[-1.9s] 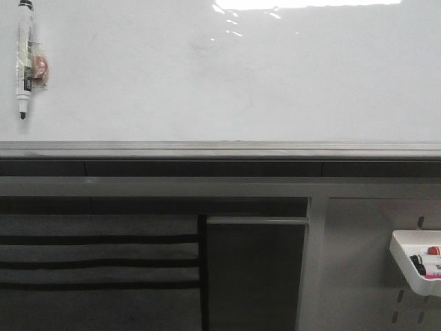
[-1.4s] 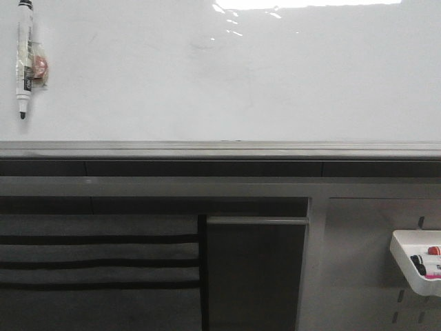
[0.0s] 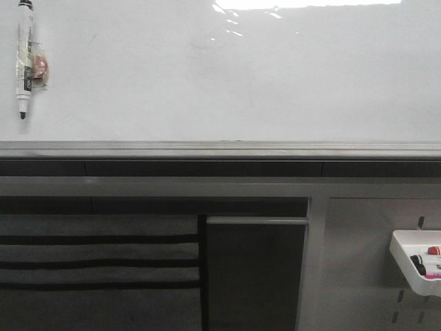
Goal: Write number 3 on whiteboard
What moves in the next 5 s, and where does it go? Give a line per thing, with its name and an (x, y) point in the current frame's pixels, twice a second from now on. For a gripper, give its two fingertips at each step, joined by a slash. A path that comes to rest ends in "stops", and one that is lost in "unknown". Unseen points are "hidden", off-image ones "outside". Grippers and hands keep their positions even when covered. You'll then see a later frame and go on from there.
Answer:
white marker with taped red magnet: (25, 59) (25, 59) (25, 59) (25, 59) (25, 59) (25, 59) (25, 58) (26, 51) (32, 32) (54, 15) (118, 5)
left gripper: outside outside outside outside outside (36, 86)/(17, 62) (37, 78)/(30, 69) (37, 67)/(27, 77) (34, 57)/(25, 57) (45, 47)/(36, 40) (94, 43)/(79, 37)

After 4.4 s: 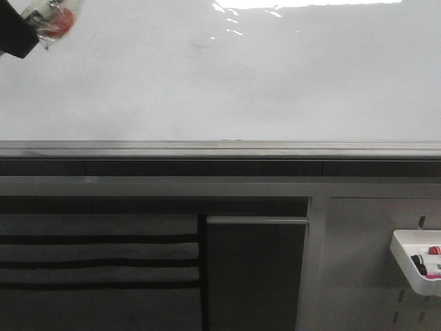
white marker with taped red magnet: (36, 18) (118, 4) (116, 7) (116, 8) (148, 5) (180, 3) (287, 7) (298, 11) (243, 21) (227, 48) (214, 78)
left gripper: (31, 48)/(23, 41) (95, 41)/(80, 36) (88, 47)/(74, 40) (87, 48)/(74, 41) outside outside outside outside outside outside outside
right gripper: outside outside outside outside outside outside (369, 7)/(383, 11) (315, 4)/(329, 8) (253, 12)/(268, 17) (232, 39)/(249, 44) (219, 71)/(236, 76)

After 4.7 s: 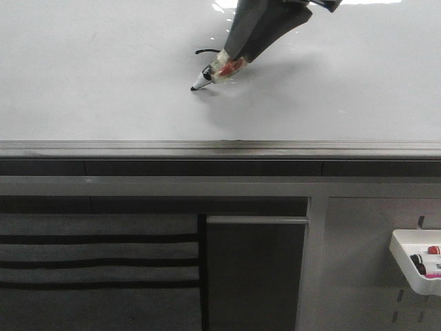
white marker with taped red magnet: (225, 62) (206, 89) (181, 27) (183, 17) (162, 3) (153, 3) (146, 3) (142, 2) (99, 12) (47, 38) (39, 49)
left gripper: outside outside outside outside outside outside (128, 61)/(106, 31) (127, 47)/(110, 30) (91, 55)/(80, 36) (59, 67)/(46, 71) (57, 74)/(51, 70)
right gripper: (229, 53)/(247, 59) (211, 84)/(229, 87) (195, 23)/(210, 31) (205, 15)/(220, 24) (193, 4)/(205, 8) (187, 5)/(200, 8) (184, 4)/(196, 7) (184, 2)/(195, 5) outside outside outside

